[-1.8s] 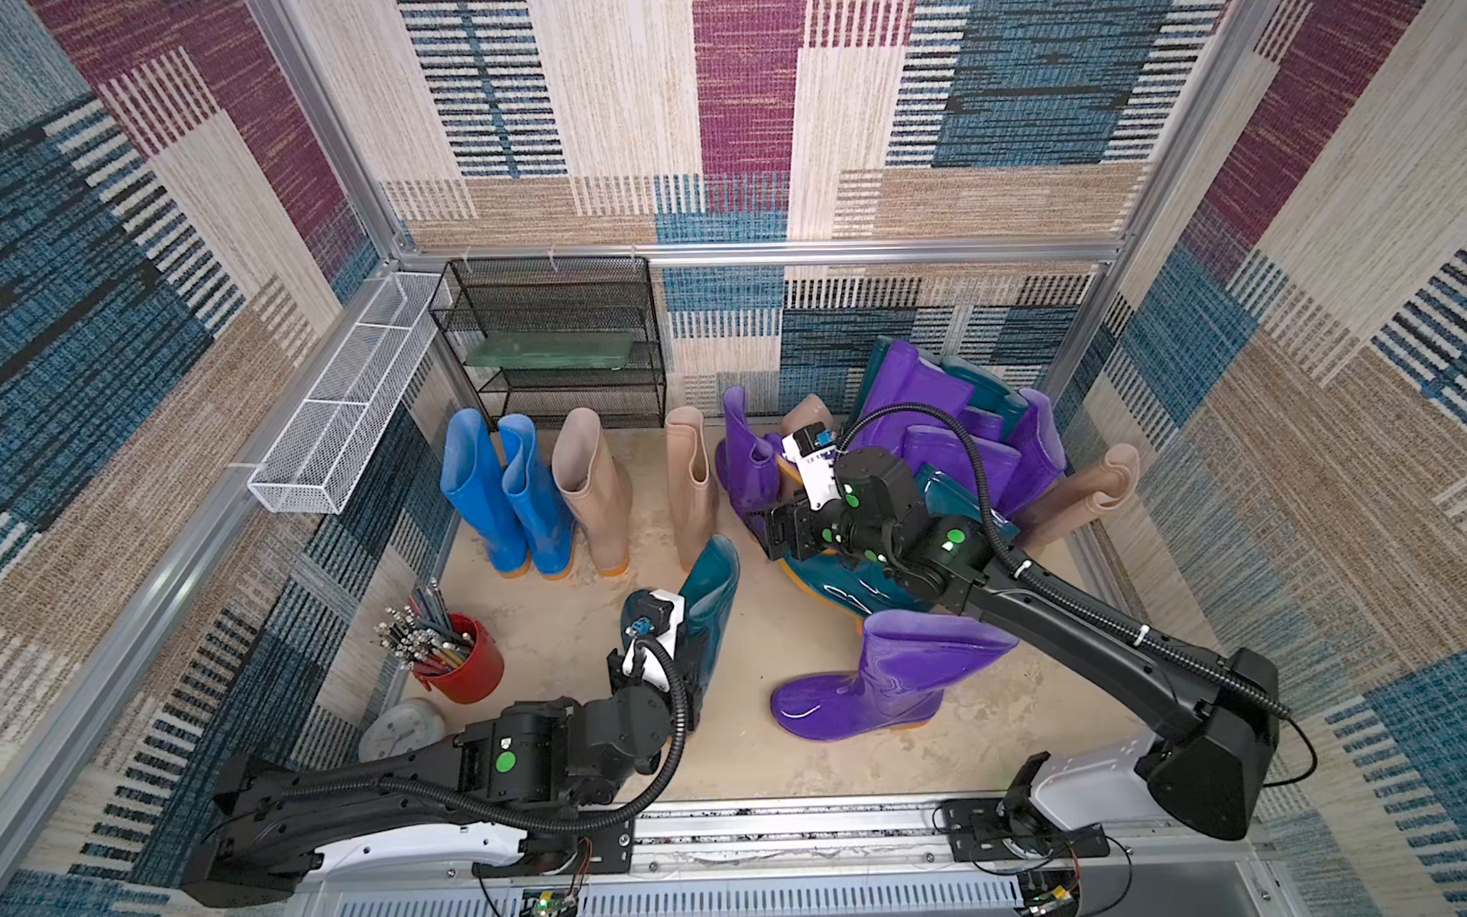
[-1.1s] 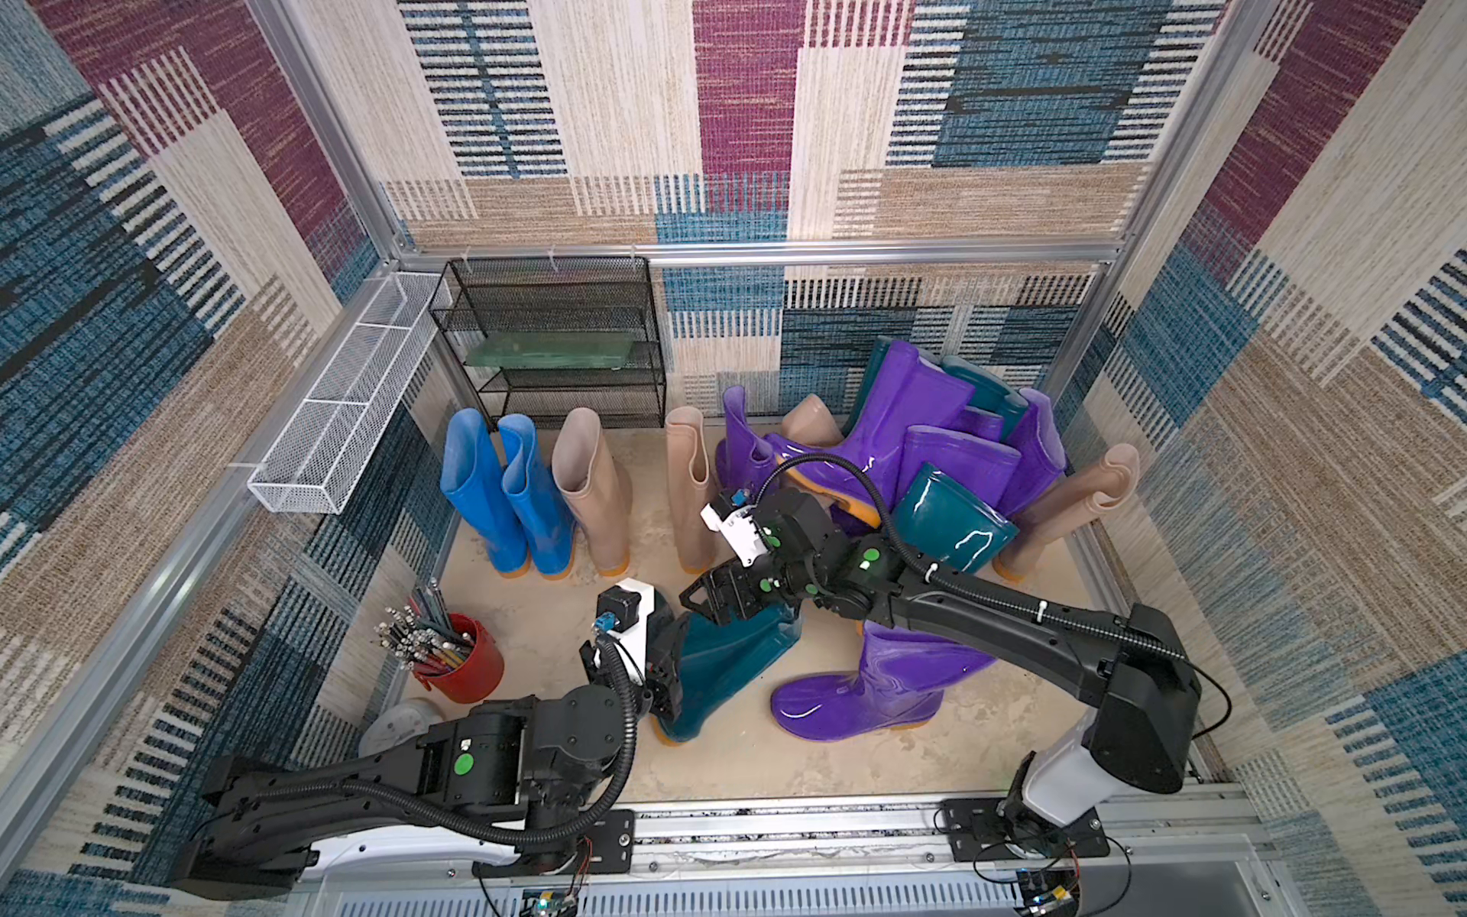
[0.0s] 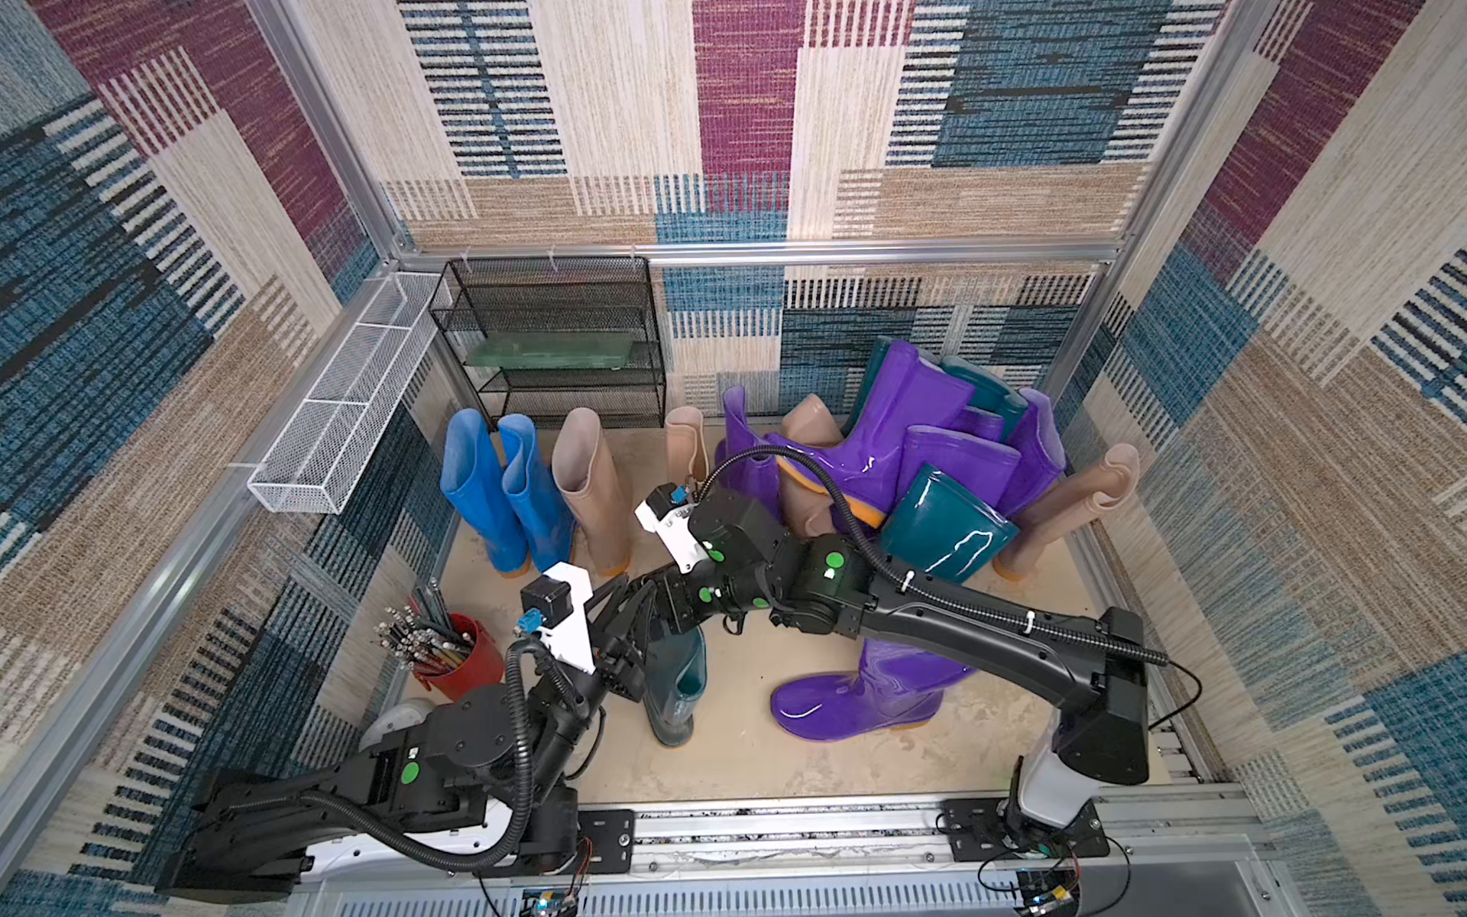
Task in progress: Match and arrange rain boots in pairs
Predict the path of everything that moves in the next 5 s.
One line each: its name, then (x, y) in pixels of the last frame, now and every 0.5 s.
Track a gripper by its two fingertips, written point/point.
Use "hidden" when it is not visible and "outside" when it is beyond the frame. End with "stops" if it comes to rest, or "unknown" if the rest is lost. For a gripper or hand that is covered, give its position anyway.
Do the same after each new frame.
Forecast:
beige rain boot: (690, 488) (690, 488) (690, 488) (682, 490) (673, 491) (656, 496) stops
robot's left gripper: (629, 575)/(655, 583) (599, 550)/(644, 560) (565, 465)/(608, 468) (576, 436)/(612, 431) (582, 440)/(600, 438) (579, 435)/(599, 434) (574, 422)/(611, 421) (643, 439)/(681, 445) (699, 512)/(733, 527) (725, 492)/(764, 507) (754, 454)/(774, 459)
robot's right gripper: (607, 615)/(653, 590) (637, 545)/(691, 514) (643, 452)/(700, 433) (652, 456)/(699, 438) (653, 453)/(658, 451) (628, 458)/(634, 456) (611, 436)/(655, 421) (678, 449)/(729, 428) (808, 497)/(870, 473) (833, 608)/(886, 570) (861, 627)/(902, 601)

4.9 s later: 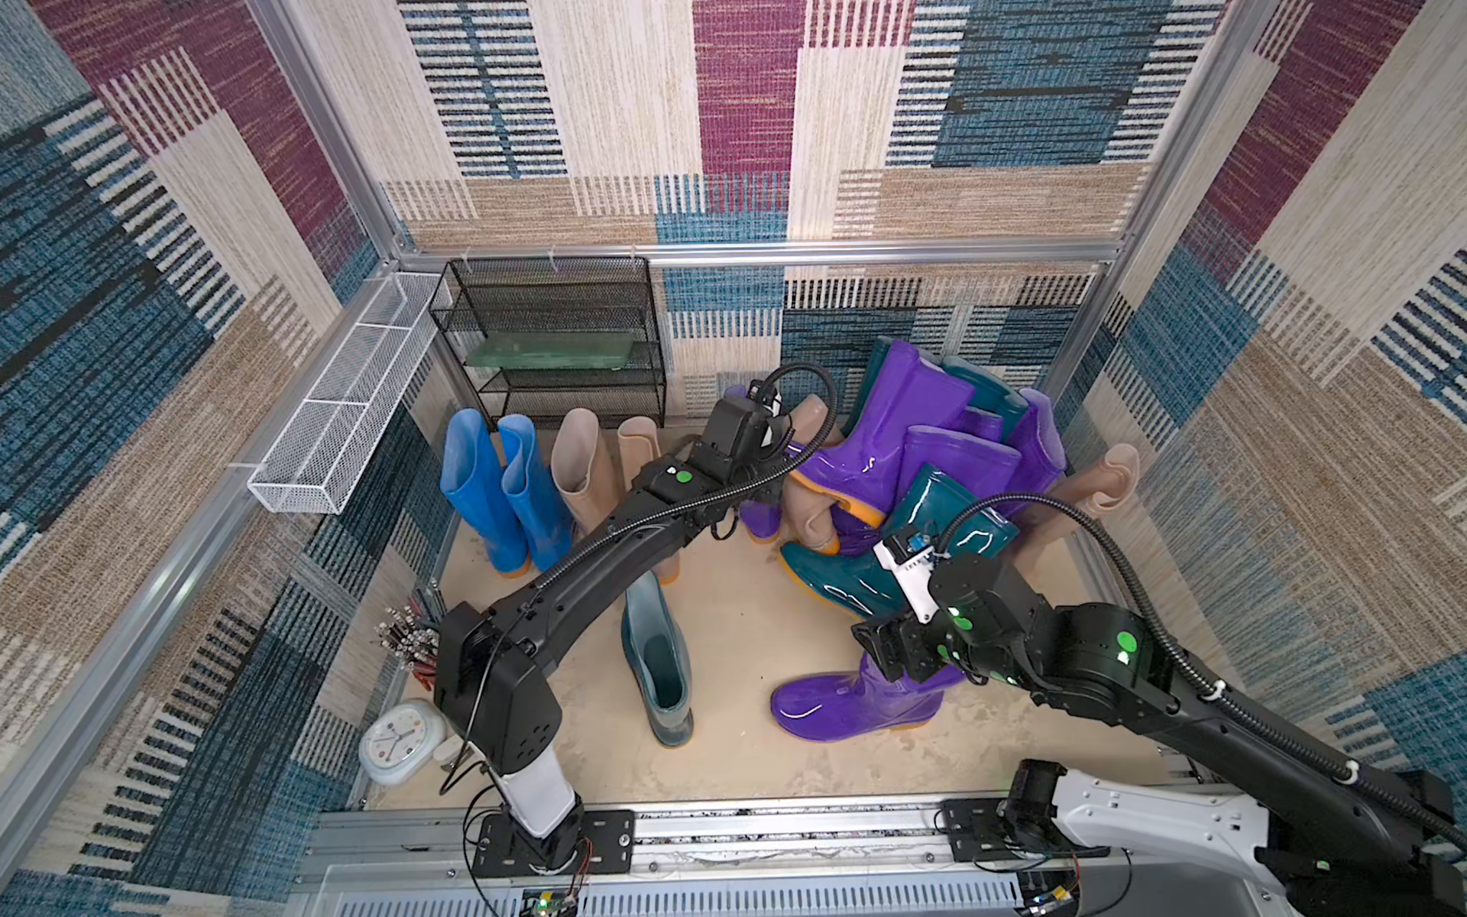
purple rain boot: (878, 440) (878, 440) (878, 440) (878, 440) (878, 440) (879, 439) (881, 430) (882, 402) (868, 367) (839, 380) (826, 391)
robot's left gripper: (754, 456)/(784, 464) (756, 424)/(781, 431) (756, 444)/(788, 455) (870, 398)/(901, 415) (872, 419)/(893, 429) (857, 403)/(893, 422) (874, 415)/(885, 422) (879, 389)/(882, 390) (862, 336)/(864, 338) (814, 362)/(817, 364) (810, 368)/(812, 369)
robot's right gripper: (855, 630)/(904, 598) (891, 528)/(956, 514) (923, 398)/(983, 413) (934, 390)/(984, 412) (928, 408)/(977, 426) (927, 413)/(976, 430) (926, 417)/(976, 434) (921, 407)/(968, 422) (927, 391)/(971, 398) (861, 426)/(884, 415) (844, 442)/(859, 424)

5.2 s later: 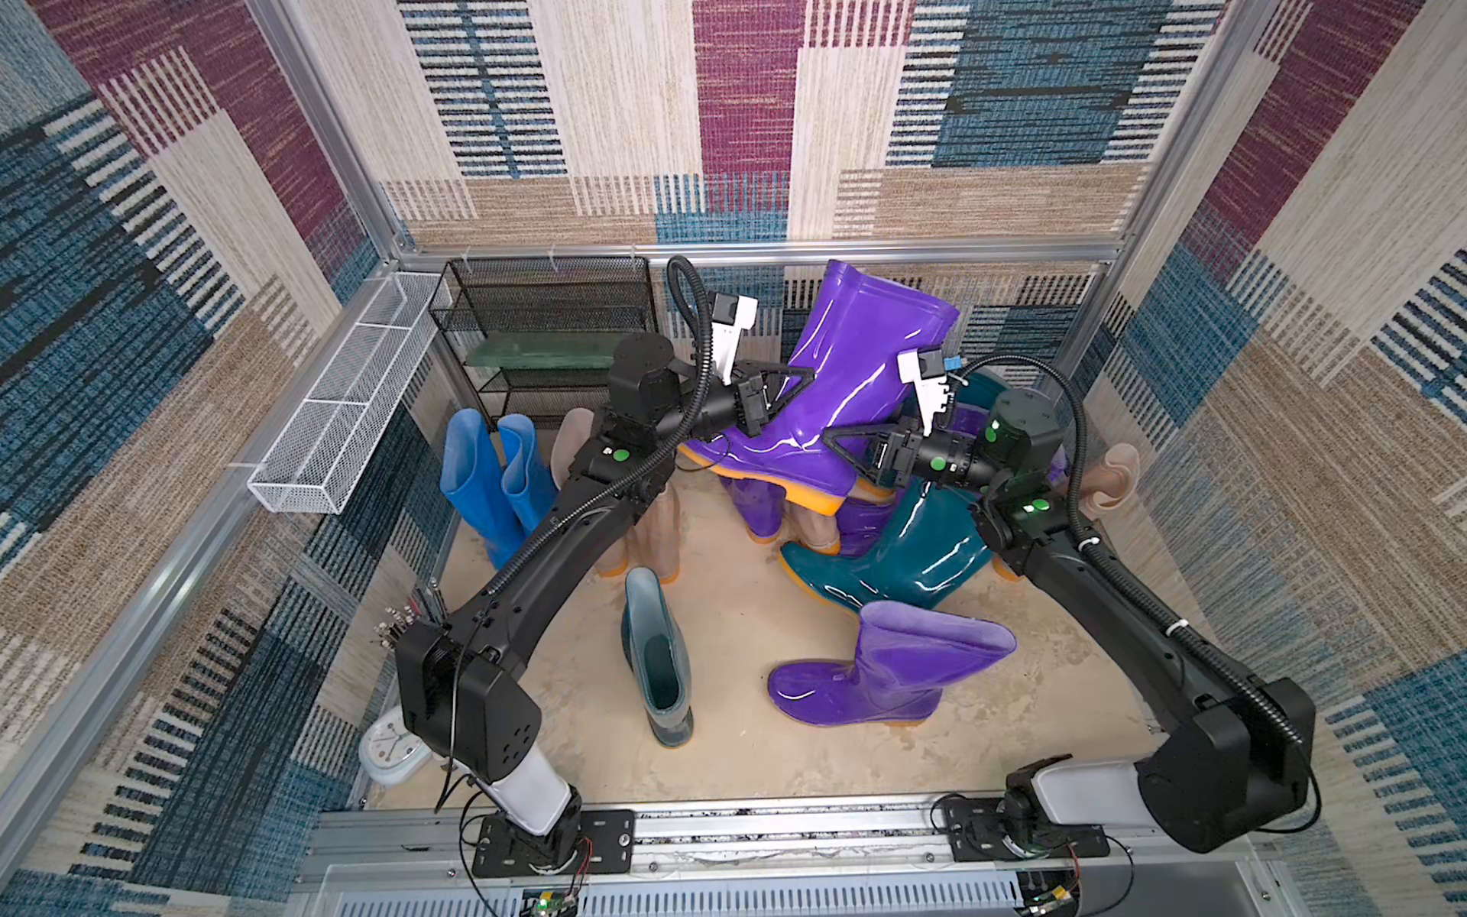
purple rain boot: (823, 394) (800, 401) (798, 424) (792, 462) (770, 505) (740, 518) (733, 523) (727, 531) (731, 544) (734, 558) (738, 571)
robot's left gripper: (811, 372)/(812, 373) (803, 365)/(814, 371) (652, 352)/(699, 355) (589, 417)/(639, 416) (579, 483)/(627, 482) (583, 494)/(632, 494) (585, 495)/(632, 495) (585, 495)/(632, 496) (609, 466)/(655, 469) (614, 473)/(661, 477) (619, 462)/(667, 467)
robot's right gripper: (823, 436)/(836, 417) (802, 435)/(806, 428) (778, 460)/(800, 452) (766, 509)/(794, 499) (753, 559)/(778, 548) (718, 564)/(743, 557) (714, 553)/(738, 549) (706, 571)/(729, 566) (741, 595)/(766, 591) (711, 611)/(758, 600) (719, 608)/(788, 589)

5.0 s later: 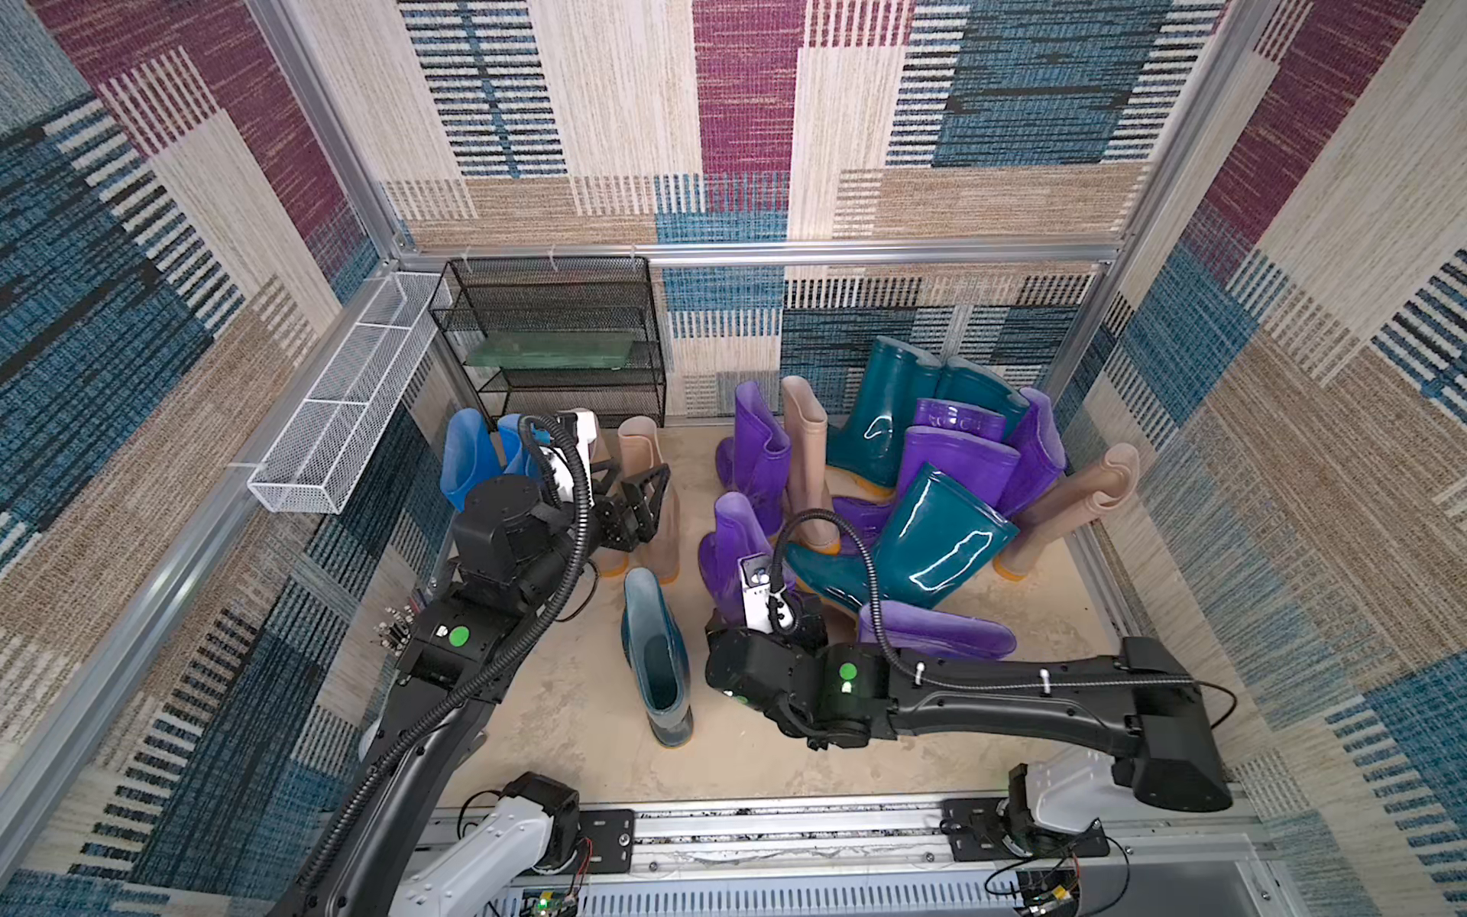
purple rain boot: (928, 491) (928, 491) (928, 491) (908, 487) (908, 462) (916, 422) (921, 369) (907, 381) (835, 403) (807, 426) (821, 403)
glossy teal rain boot: (905, 548) (905, 548) (905, 548) (897, 551) (873, 576) (854, 595) stops
beige rain boot: (807, 465) (807, 465) (807, 465) (812, 469) (809, 470) (797, 483) (779, 514) stops
purple rain boot: (754, 461) (754, 461) (754, 461) (754, 461) (748, 462) (735, 467) (715, 476) stops
robot's left gripper: (619, 463)/(666, 469) (654, 453)/(696, 460) (677, 462)/(716, 474) (678, 467)/(716, 480) (677, 464)/(716, 477) (689, 457)/(726, 472) (704, 461)/(739, 476) (746, 444)/(782, 468) (757, 367)/(807, 403) (786, 378)/(789, 380) (791, 351)/(793, 353)
robot's right gripper: (718, 611)/(786, 592) (917, 435)/(989, 452) (976, 429)/(1037, 455) (971, 456)/(973, 457) (928, 412)/(933, 413) (956, 341)/(962, 341) (1017, 294)/(1023, 296) (957, 294)/(963, 294) (893, 322)/(898, 322) (877, 366)/(881, 365) (892, 394)/(947, 374)

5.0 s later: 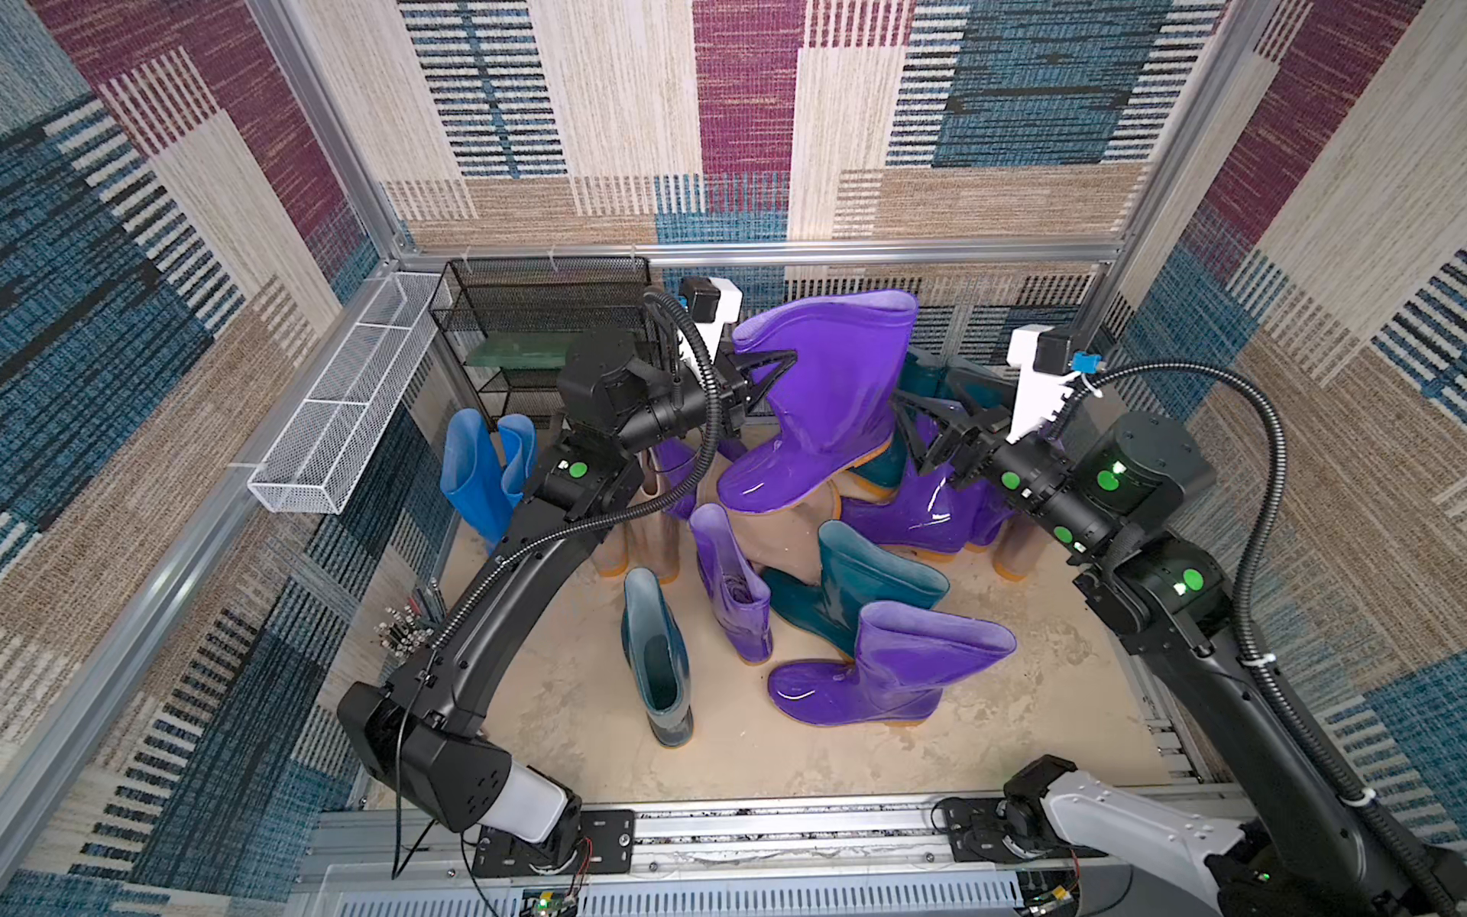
purple rain boot: (821, 403) (798, 426) (799, 450) (822, 446) (1002, 362) (981, 379) (974, 387) (949, 398) stops
robot's left gripper: (791, 351)/(793, 353) (777, 371)/(779, 374) (784, 387)/(784, 390) (771, 368)/(781, 391) (692, 391)/(735, 393) (670, 445)/(716, 448) (668, 458)/(711, 458) (677, 456)/(720, 456) (671, 466)/(710, 467) (703, 458)/(741, 460) (669, 488)/(707, 488)
robot's right gripper: (892, 394)/(947, 374) (879, 451)/(914, 409) (826, 480)/(839, 419) (818, 459)/(819, 457) (982, 387)/(988, 387) (976, 401)/(981, 401) (969, 408)/(974, 407) (955, 416)/(961, 415) stops

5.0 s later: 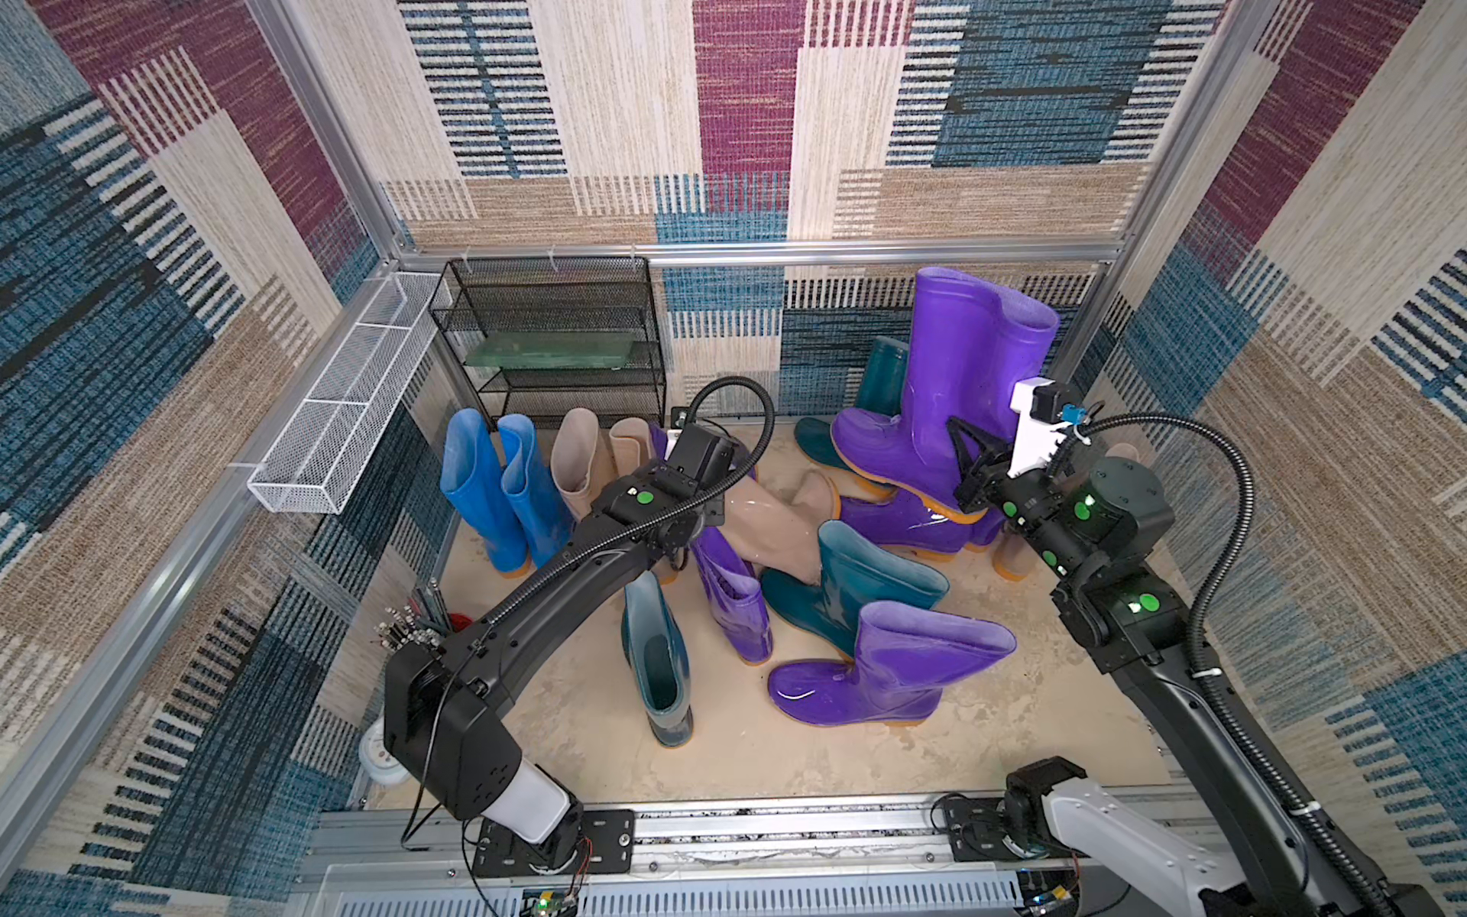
purple rain boot: (729, 585) (729, 587) (747, 577) (753, 563) (750, 546) (745, 529) (733, 514) (727, 514) stops
beige rain boot: (777, 518) (777, 518) (785, 515) (791, 512) (796, 510) (799, 505) (800, 497) (793, 496) (786, 494) (779, 493) (793, 497)
purple rain boot: (708, 479) (708, 479) (720, 473) (727, 467) (732, 463) (735, 459) (738, 456) (737, 455) (735, 453) (733, 452) (717, 447)
robot's left gripper: (669, 488)/(707, 488) (664, 492)/(703, 492) (737, 469)/(741, 470) (810, 473)/(812, 473) (775, 433)/(777, 434) (800, 414)/(801, 415) (767, 394)/(798, 415) (731, 370)/(781, 399) (743, 395)/(784, 418) (744, 418)/(766, 430) (800, 423)/(802, 424)

